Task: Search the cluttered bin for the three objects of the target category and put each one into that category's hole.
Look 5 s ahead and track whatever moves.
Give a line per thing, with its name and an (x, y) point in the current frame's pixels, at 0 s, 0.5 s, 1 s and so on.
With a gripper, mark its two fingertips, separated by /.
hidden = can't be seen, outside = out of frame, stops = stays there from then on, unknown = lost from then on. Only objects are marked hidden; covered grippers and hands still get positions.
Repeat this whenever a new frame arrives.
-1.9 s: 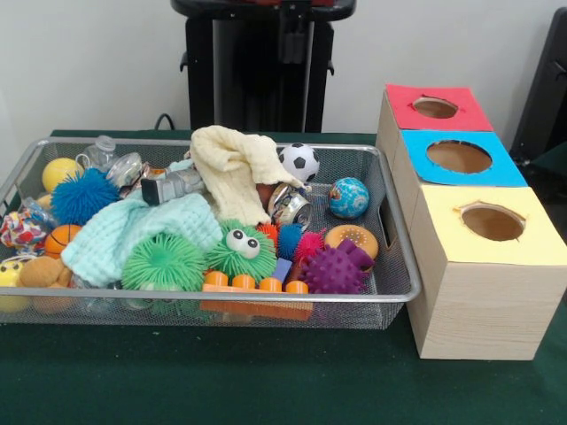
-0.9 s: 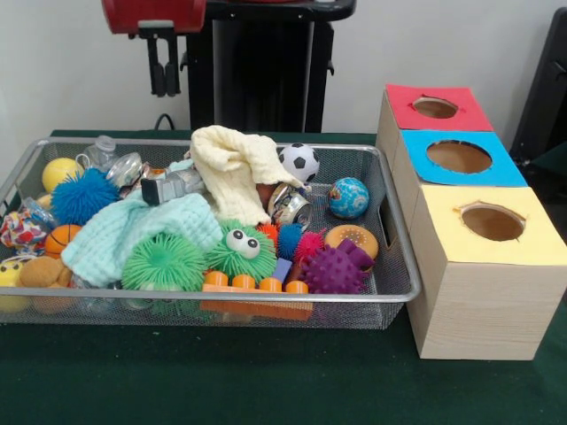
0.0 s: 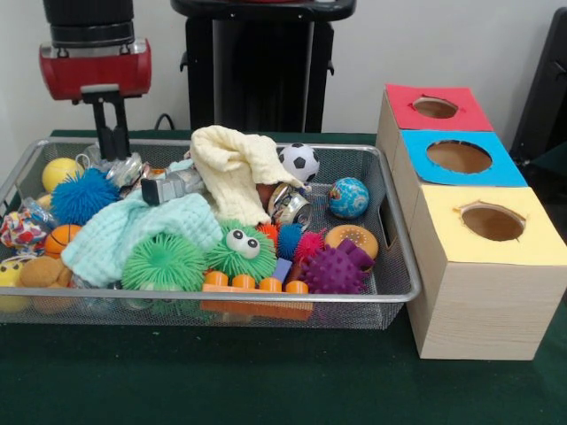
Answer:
gripper: (112, 158)/(112, 158) (66, 189)/(66, 189) (51, 213)/(51, 213) (49, 226)/(49, 226) (49, 226)/(45, 227) (66, 224)/(28, 232) (77, 235)/(38, 244) (61, 251)/(21, 260) (45, 257)/(5, 265) (61, 267)/(22, 277) (63, 276)/(25, 285)

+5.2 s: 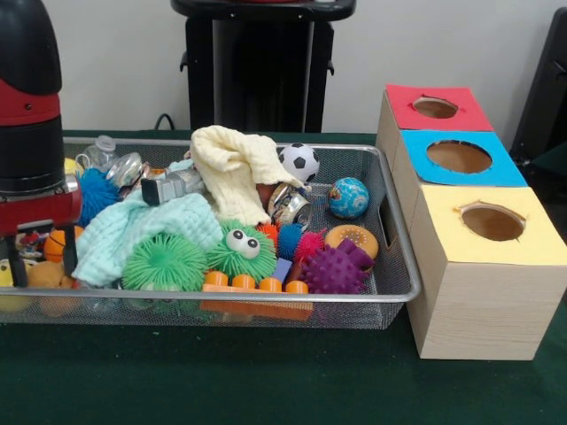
brown plush bear: (53, 288) (56, 289) (58, 291) (59, 293) (47, 275) (34, 226) (35, 191) (43, 182) (49, 181) (45, 164) (56, 150)
mint green cloth: (142, 233) (142, 233) (140, 233) (140, 233) (137, 233) (131, 220) (131, 209) (134, 214) (135, 227) stops
gripper: (62, 279)/(25, 288) (62, 282)/(34, 289) (51, 289)/(51, 289) (52, 291)/(52, 291) (37, 268)/(37, 268) (21, 209)/(21, 209) (26, 176)/(26, 176) (44, 173)/(43, 173) (41, 163)/(41, 163) (35, 140)/(35, 140) (45, 123)/(45, 123)

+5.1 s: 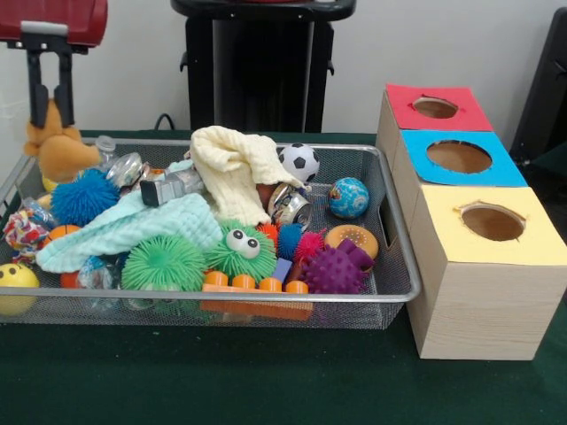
brown plush bear: (58, 147) (145, 145) (200, 145) (291, 125) (364, 112) (392, 107) (400, 104) (411, 101) (416, 96) (410, 93) (414, 92)
gripper: (50, 123)/(50, 123) (135, 127)/(135, 127) (195, 126)/(195, 126) (286, 109)/(286, 109) (371, 94)/(371, 94) (390, 94)/(389, 94) (398, 95)/(398, 96) (422, 92)/(422, 92) (413, 88)/(413, 88) (408, 85)/(408, 85) (413, 84)/(412, 84)

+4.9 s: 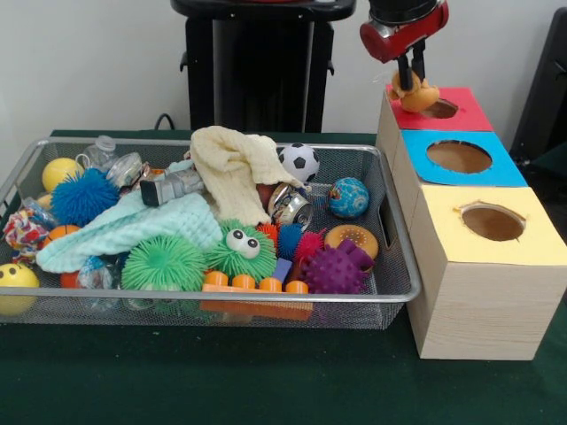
brown plush bear: (414, 92) (416, 90) (425, 92) (431, 97) stops
gripper: (412, 84)/(412, 84) (413, 82)/(413, 82) (421, 84)/(421, 84) (427, 91)/(427, 92) (426, 92)/(426, 93) (437, 85)/(415, 100) (437, 84)/(414, 100) (441, 82)/(418, 98) (447, 73)/(425, 87) (447, 72)/(424, 85) (429, 75)/(429, 75)

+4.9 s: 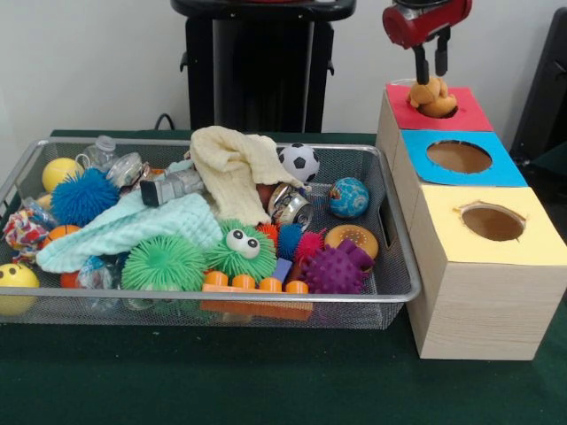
brown plush bear: (432, 97) (432, 97) (432, 97) (432, 98) (432, 99) (432, 100) (430, 105) (430, 112) (431, 119) stops
gripper: (436, 74)/(425, 80) (426, 69)/(426, 69) (424, 68)/(424, 68) (422, 73)/(422, 73) (429, 83)/(429, 83) (432, 89)/(432, 89) (434, 98)/(434, 98) (435, 117)/(435, 117) (428, 127)/(428, 127) (426, 130)/(426, 130) (427, 124)/(427, 124)

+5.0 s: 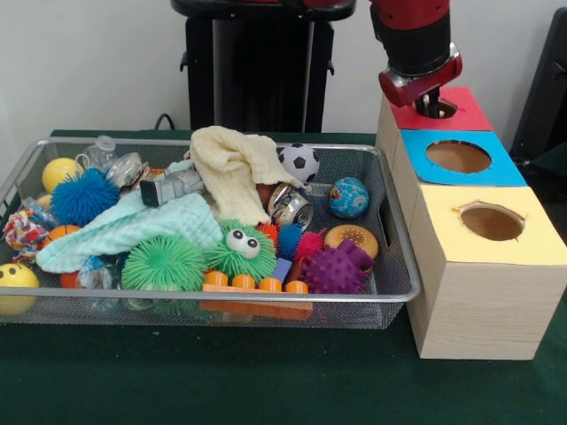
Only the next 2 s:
gripper: (427, 124)/(427, 124) (425, 102)/(425, 102) (414, 84)/(414, 84) (407, 80)/(407, 80) (359, 73)/(359, 73)

